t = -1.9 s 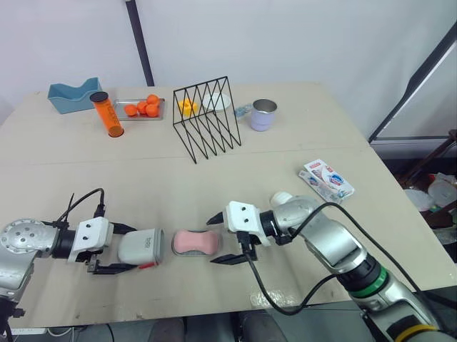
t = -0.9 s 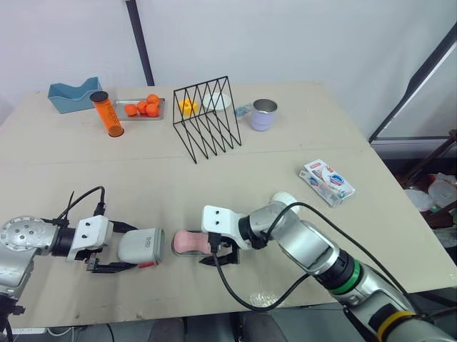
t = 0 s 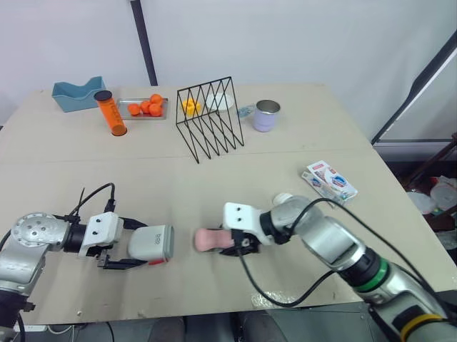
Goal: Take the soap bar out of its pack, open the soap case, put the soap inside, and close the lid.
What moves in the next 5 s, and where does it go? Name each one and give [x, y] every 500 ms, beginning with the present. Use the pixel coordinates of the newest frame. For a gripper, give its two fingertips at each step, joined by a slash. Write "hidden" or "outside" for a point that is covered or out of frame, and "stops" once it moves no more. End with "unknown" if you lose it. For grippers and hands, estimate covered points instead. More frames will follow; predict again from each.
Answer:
pink soap bar: [216, 239] [226, 236] [227, 228] [215, 229] [207, 229] [203, 229] [199, 229] [199, 227] [200, 222] [202, 218] [206, 217]
gray inner soap tray: [218, 241] [226, 237] [228, 230] [215, 231] [207, 231] [203, 231] [199, 230] [199, 228] [200, 223] [202, 219] [206, 218]
white soap case body with red strap: [151, 244] [175, 237] [182, 231] [189, 231] [193, 230] [194, 229] [194, 229] [194, 227] [195, 222] [197, 218] [201, 218]
left gripper: [149, 261]/[149, 228] [173, 254]/[173, 222] [180, 248]/[179, 217] [187, 248]/[186, 217] [192, 247]/[190, 216] [192, 247]/[190, 215] [193, 247]/[191, 215] [193, 244]/[191, 213] [195, 239]/[192, 209] [197, 235]/[193, 205] [203, 235]/[198, 205]
right gripper: [218, 253]/[219, 227] [230, 249]/[228, 223] [230, 241]/[228, 216] [220, 242]/[219, 218] [215, 245]/[215, 216] [224, 242]/[223, 212] [231, 231]/[230, 217] [230, 227]/[230, 222] [240, 225]/[241, 216] [245, 223]/[247, 212] [228, 223]/[232, 219]

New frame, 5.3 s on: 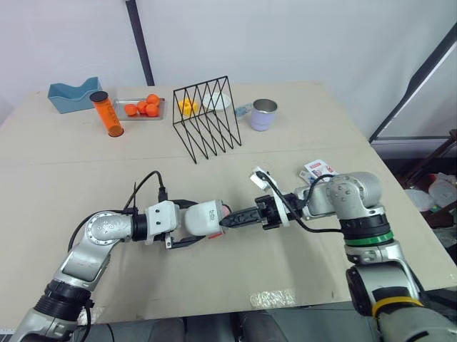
pink soap bar: [208, 217] [210, 217] [211, 217] [211, 217] [212, 218] [217, 215] [235, 199] [234, 199] [230, 202] stops
gray inner soap tray: [209, 217] [211, 218] [211, 218] [212, 217] [213, 219] [218, 215] [235, 199] [234, 199] [230, 202] stops
white soap case body with red strap: [204, 218] [206, 219] [206, 219] [208, 218] [208, 220] [213, 217] [230, 201] [231, 201] [227, 204] stops
left gripper: [206, 236]/[201, 205] [208, 237]/[203, 206] [208, 237]/[204, 206] [209, 235]/[204, 205] [211, 236]/[205, 205] [210, 235]/[203, 203] [202, 223]/[194, 194] [215, 215]/[205, 188] [228, 217]/[217, 189] [236, 217]/[225, 189] [238, 215]/[228, 191]
right gripper: [218, 223]/[224, 223] [208, 222]/[214, 221] [206, 224]/[211, 222] [207, 225]/[212, 222] [209, 227]/[213, 223] [215, 225]/[219, 219] [235, 213]/[238, 199] [239, 211]/[238, 194] [236, 213]/[234, 196] stops

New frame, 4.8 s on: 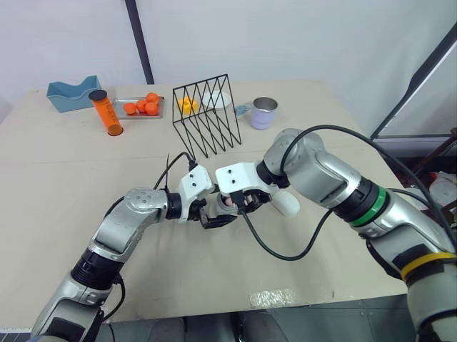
pink soap bar: [228, 203] [228, 202] [228, 202] [228, 203] [218, 211] [211, 221] [216, 228] stops
gray inner soap tray: [228, 203] [228, 202] [228, 202] [227, 202] [218, 210] [210, 220] [216, 226] stops
white soap case body with red strap: [225, 205] [226, 205] [226, 205] [226, 206] [217, 214] [210, 224] [215, 230] stops
white soap case lid: [286, 204] [286, 204] [286, 204] [286, 204] [286, 204] [286, 204] [286, 204] [286, 204] [286, 204] [281, 202] [275, 200]
left gripper: [238, 217]/[226, 189] [237, 212]/[229, 194] [237, 212]/[229, 195] [233, 213]/[226, 196] [222, 222]/[216, 203] [214, 233]/[208, 212] [220, 239]/[214, 218] stops
right gripper: [234, 214]/[232, 197] [235, 213]/[233, 196] [235, 213]/[233, 196] [236, 215]/[233, 191] [245, 227]/[241, 197] [253, 237]/[250, 204] [256, 223]/[259, 194] [273, 204]/[289, 186] [275, 213]/[293, 191] [272, 212]/[288, 191] [269, 211]/[281, 190]

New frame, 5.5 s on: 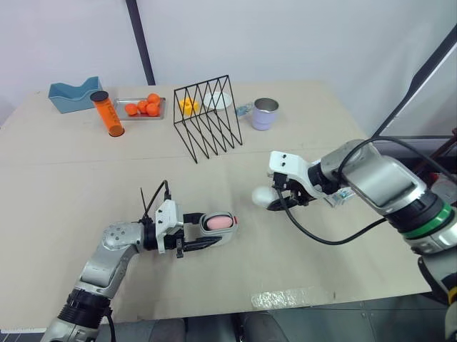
white soap case body with red strap: [218, 228] [222, 230] [227, 231] stops
white soap case lid: [269, 197] [253, 203] [236, 208] [232, 217] [230, 219] stops
left gripper: [223, 237]/[216, 217] [227, 239]/[221, 218] [232, 241]/[225, 220] [234, 240]/[227, 218] stops
right gripper: [266, 209]/[275, 190] [253, 215]/[258, 193] [240, 221]/[241, 197] [238, 229]/[237, 206] [235, 231]/[234, 208] [234, 231]/[233, 208] [234, 231]/[232, 208] [236, 246]/[230, 207] [245, 241]/[238, 205] [242, 232]/[237, 205] [235, 224]/[233, 207]

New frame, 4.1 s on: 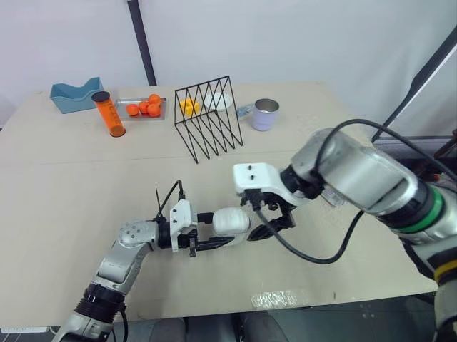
white soap case body with red strap: [229, 229] [229, 228] [228, 228] [227, 228] [226, 228] [226, 228] [224, 228] [223, 229] [220, 229] [211, 234] [205, 237]
white soap case lid: [231, 221] [230, 221] [229, 220] [228, 220] [228, 220] [227, 219] [226, 219] [224, 219] [221, 219] [211, 217] [203, 215]
left gripper: [235, 238]/[228, 217] [234, 238]/[228, 216] [233, 237]/[227, 216] [232, 237]/[226, 216] [232, 237]/[225, 216] [231, 237]/[225, 216] [230, 237]/[223, 217] [228, 237]/[221, 217] [225, 237]/[219, 217] [217, 238]/[211, 222] [212, 236]/[206, 227]
right gripper: [247, 239]/[241, 204] [241, 231]/[236, 206] [234, 222]/[232, 207] [228, 213]/[227, 208] [224, 215]/[223, 210] [224, 215]/[223, 210] [233, 218]/[232, 208] [245, 222]/[242, 206] [252, 240]/[247, 208] [252, 246]/[246, 205] [248, 241]/[243, 201]

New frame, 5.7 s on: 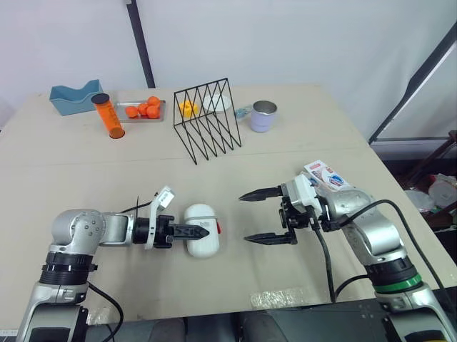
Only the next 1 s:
left gripper: [210, 233]/[205, 232] [208, 234]/[201, 232] [177, 225]/[165, 209]

